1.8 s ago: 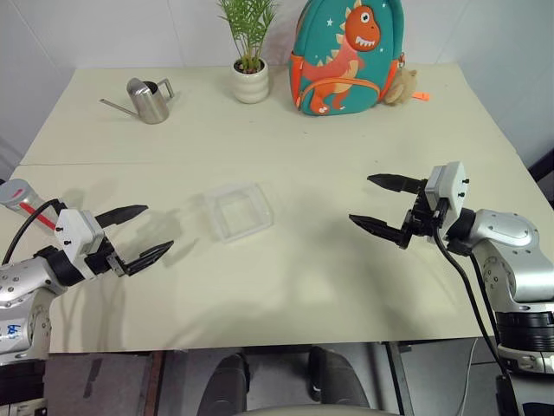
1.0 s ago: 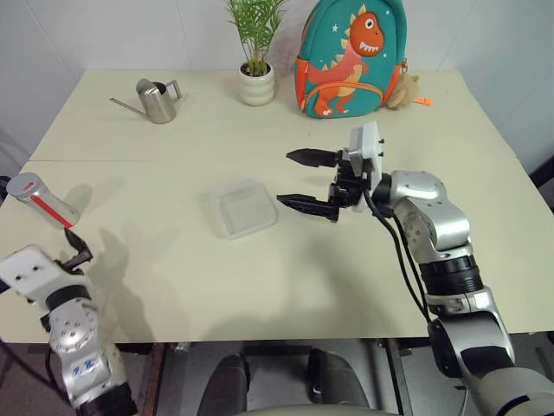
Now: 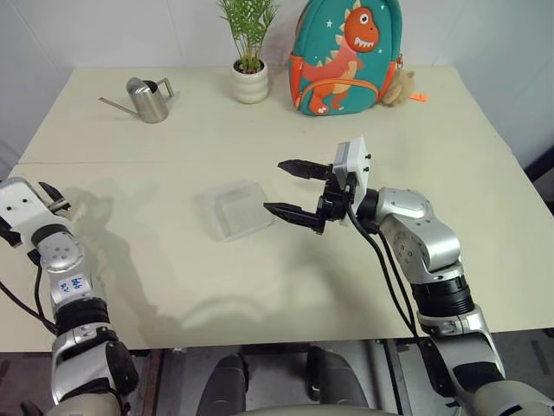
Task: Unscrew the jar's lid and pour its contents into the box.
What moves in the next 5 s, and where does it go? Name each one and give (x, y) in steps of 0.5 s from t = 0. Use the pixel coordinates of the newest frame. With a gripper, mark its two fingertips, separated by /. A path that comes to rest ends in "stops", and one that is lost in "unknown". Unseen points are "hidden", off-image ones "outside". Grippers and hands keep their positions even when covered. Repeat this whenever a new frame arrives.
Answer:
silver jar with red stripe: (33, 205) (29, 207) (112, 157) (225, 191) (232, 192) (237, 192) (249, 208) (239, 202) (233, 194) (238, 198) (239, 200)
grey lid with red arrow: (12, 191) (9, 192) (98, 134) (220, 167) (227, 169) (233, 170) (247, 186) (235, 180) (228, 172) (233, 176) (233, 179)
left gripper: (2, 206)/(39, 182) (5, 205)/(35, 195) (97, 153)/(133, 148) (230, 172)/(244, 197) (234, 174)/(250, 200) (240, 174)/(258, 199) (259, 189)/(272, 220) (251, 184)/(262, 214) (245, 176)/(257, 203) (250, 180)/(261, 207) (251, 184)/(261, 210)
right gripper: (277, 165)/(263, 205) (287, 161)/(269, 199) (305, 166)/(290, 205) (238, 140)/(222, 185) (226, 146)/(211, 188) (221, 150)/(210, 183) (224, 170)/(232, 204) (236, 152)/(244, 198) (226, 140)/(225, 189) (241, 136)/(237, 182) (283, 119)/(279, 162)

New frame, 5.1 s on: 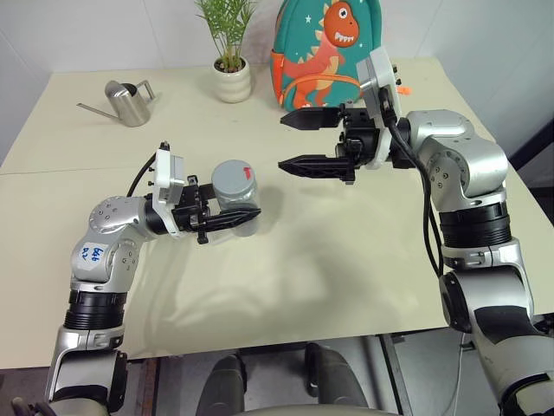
silver jar with red stripe: (239, 200) (244, 201) (243, 200) (244, 200) (244, 199) (243, 199) (243, 198) (242, 200) (241, 200) (237, 197) (229, 191)
grey lid with red arrow: (233, 179) (239, 179) (238, 179) (240, 178) (240, 178) (239, 177) (238, 176) (237, 178) (237, 179) (270, 184) (324, 192)
left gripper: (251, 184)/(261, 210) (256, 185)/(267, 211) (255, 184)/(265, 210) (256, 184)/(266, 209) (256, 184)/(266, 209) (256, 183)/(265, 209) (255, 182)/(264, 208) (254, 184)/(263, 210) (254, 185)/(263, 211) (249, 182)/(259, 207) (240, 176)/(251, 201)
right gripper: (280, 120)/(277, 165) (215, 141)/(211, 194) (231, 143)/(230, 192) (259, 134)/(256, 179) (250, 136)/(248, 182) (223, 148)/(219, 193) (233, 150)/(231, 194) (243, 151)/(243, 195) (237, 153)/(235, 197) (266, 163)/(261, 199) (321, 178)/(312, 200)

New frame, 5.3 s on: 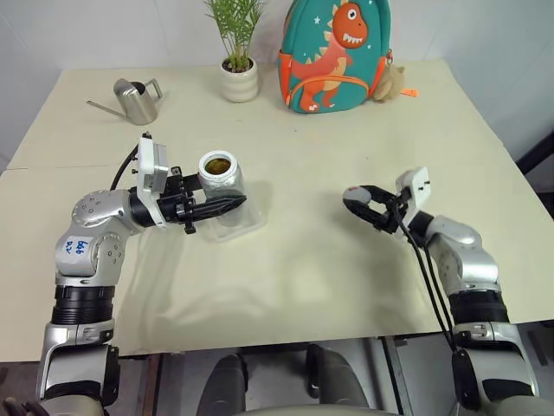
silver jar with red stripe: (224, 188) (206, 168) (194, 148) (196, 133) (209, 135) (215, 136) (184, 138) (93, 162) (60, 186) (67, 199) (66, 199)
grey lid with red arrow: (357, 197) (364, 208) (364, 214) (365, 213) (368, 214) (367, 213) (364, 213) stops
small brown nut: hidden hidden hidden hidden hidden (229, 210) (216, 218) stops
left gripper: (235, 173)/(247, 198) (217, 156)/(229, 176) (203, 139)/(216, 150) (204, 132)/(216, 125) (219, 142)/(230, 134) (226, 144)/(236, 136) (184, 131)/(203, 132) (78, 150)/(112, 153) (46, 180)/(83, 174) (50, 218)/(90, 224) (95, 217)/(129, 243)
right gripper: (355, 187)/(343, 200) (350, 169)/(335, 197) (333, 157)/(318, 197) (312, 169)/(300, 209) (304, 172)/(292, 212) (304, 173)/(291, 212) (305, 176)/(293, 214) (307, 178)/(296, 216) (306, 181)/(296, 219) (306, 184)/(296, 222) (317, 183)/(308, 221)

